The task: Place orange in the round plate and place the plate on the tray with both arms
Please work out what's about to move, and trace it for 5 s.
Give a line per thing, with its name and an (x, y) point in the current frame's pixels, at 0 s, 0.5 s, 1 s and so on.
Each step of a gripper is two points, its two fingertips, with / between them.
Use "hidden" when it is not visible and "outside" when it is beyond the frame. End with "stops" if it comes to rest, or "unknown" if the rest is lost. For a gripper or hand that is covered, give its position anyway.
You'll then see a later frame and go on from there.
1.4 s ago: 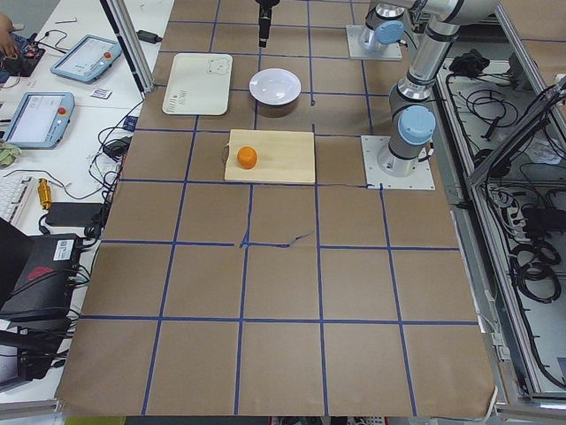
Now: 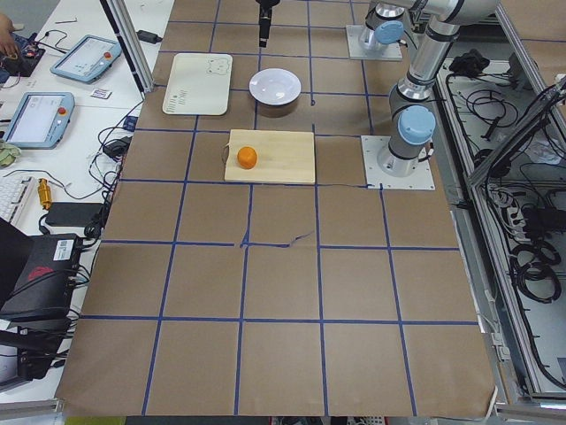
orange: (247, 158) (247, 158) (247, 158) (247, 158) (247, 158) (247, 158) (247, 158) (248, 158) (247, 142) (246, 119) (258, 88)
robot's left gripper: (263, 48)/(264, 30) (263, 48)/(264, 30) (263, 48)/(264, 30) (263, 48)/(264, 31) (264, 66)/(265, 48) (261, 122)/(262, 103) (251, 157)/(253, 139) (245, 167)/(247, 149) (245, 162)/(246, 149) (247, 129)/(245, 116) (261, 95)/(256, 83)

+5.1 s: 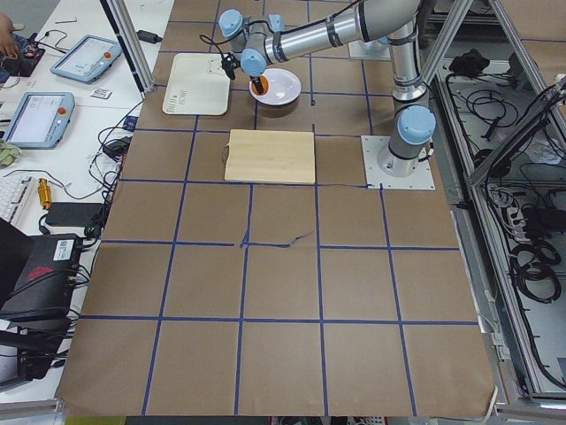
orange: (259, 85) (269, 85) (279, 86) (284, 86) (284, 87) (284, 87) (284, 87) (284, 88) (275, 88) (262, 88) (249, 83)
round white plate: (275, 87) (275, 87) (275, 87) (275, 87) (275, 87) (275, 87) (275, 87) (275, 88) (272, 86) (267, 83) (254, 77)
robot's left gripper: (263, 92)/(257, 81) (273, 88)/(267, 76) (267, 87)/(259, 71) (250, 100)/(244, 82) (250, 95)/(246, 77) (255, 71)/(253, 53) (259, 69)/(258, 52) (261, 68)/(261, 52) stops
robot's right gripper: (258, 2)/outside (258, 2)/outside (259, 6)/outside (263, 30)/(264, 21) (270, 60)/(272, 55) (274, 72)/(278, 68) (274, 76)/(279, 73) (275, 80)/(279, 77) (277, 81)/(277, 80) (272, 76)/(272, 75) (260, 66)/(260, 66)

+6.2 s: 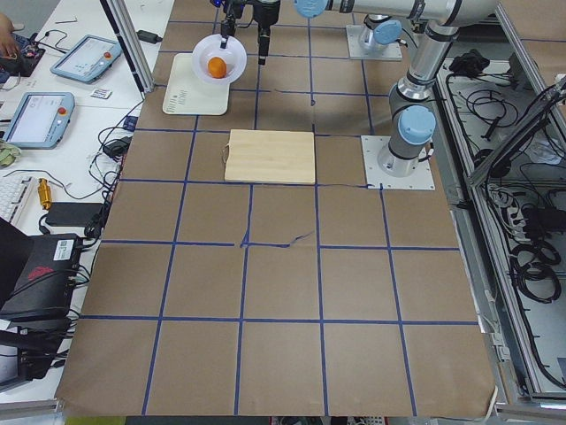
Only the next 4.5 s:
orange: (217, 67) (200, 73) (189, 78) (191, 81) (189, 89) stops
round white plate: (219, 59) (202, 64) (191, 68) (194, 73) (193, 86) stops
robot's right gripper: (225, 51)/(226, 51) (195, 47)/(195, 48) (194, 56)/(194, 56) (198, 58)/(198, 58) (195, 46)/(198, 49) (204, 29)/(211, 30) (233, 11)/(239, 4) outside outside outside

